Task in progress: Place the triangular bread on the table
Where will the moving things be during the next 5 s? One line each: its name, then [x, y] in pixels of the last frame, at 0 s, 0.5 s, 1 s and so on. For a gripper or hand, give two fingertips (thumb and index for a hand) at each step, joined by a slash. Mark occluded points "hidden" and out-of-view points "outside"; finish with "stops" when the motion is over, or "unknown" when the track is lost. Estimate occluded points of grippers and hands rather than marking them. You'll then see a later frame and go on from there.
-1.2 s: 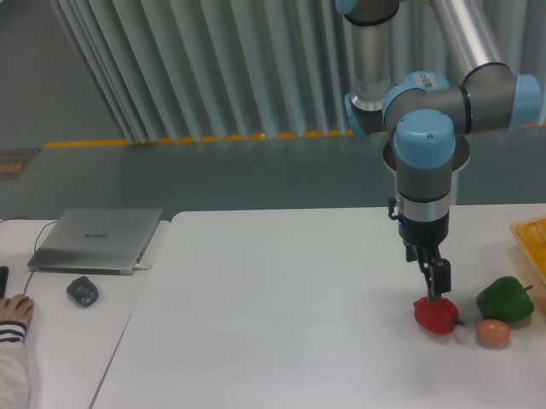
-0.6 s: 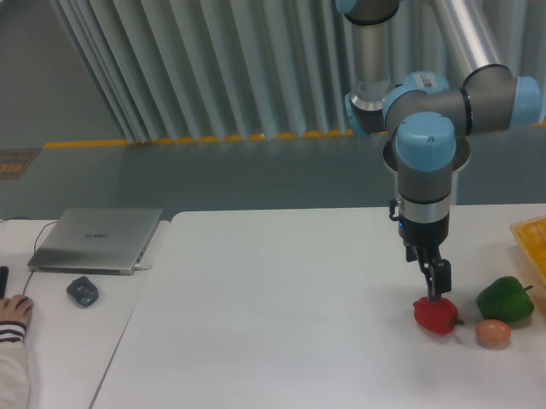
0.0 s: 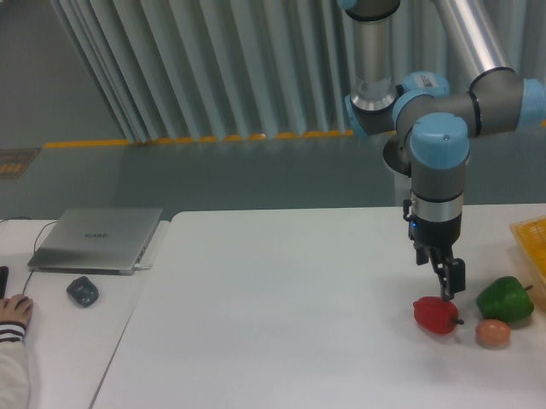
triangular golden bread: hidden hidden hidden hidden hidden hidden hidden hidden hidden [516, 261] [466, 270]
human hand: [2, 301]/[16, 295] [0, 304]/[9, 297] [0, 304]/[11, 297] [0, 303]/[9, 295] [0, 301]/[5, 292] outside outside outside outside outside outside
gripper: [446, 296]/[423, 264] [485, 293]/[456, 262] outside/[538, 251] outside outside outside outside outside outside [540, 268]/[536, 259] [480, 276]/[474, 267]

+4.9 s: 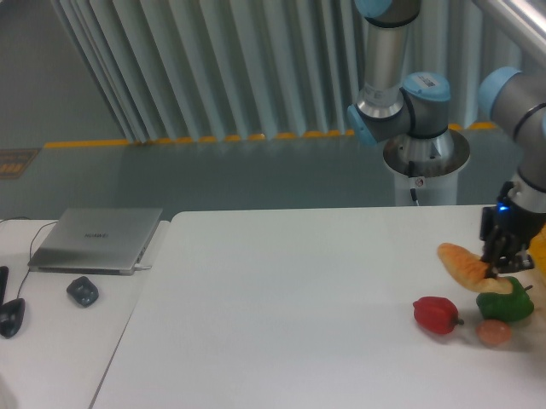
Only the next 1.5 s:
triangular golden bread: [470, 269] [453, 273] [437, 277] [420, 281]
gripper: [490, 275]/[484, 265] [445, 271]/[440, 261] [440, 275]/[431, 249] [446, 282]/[431, 243]

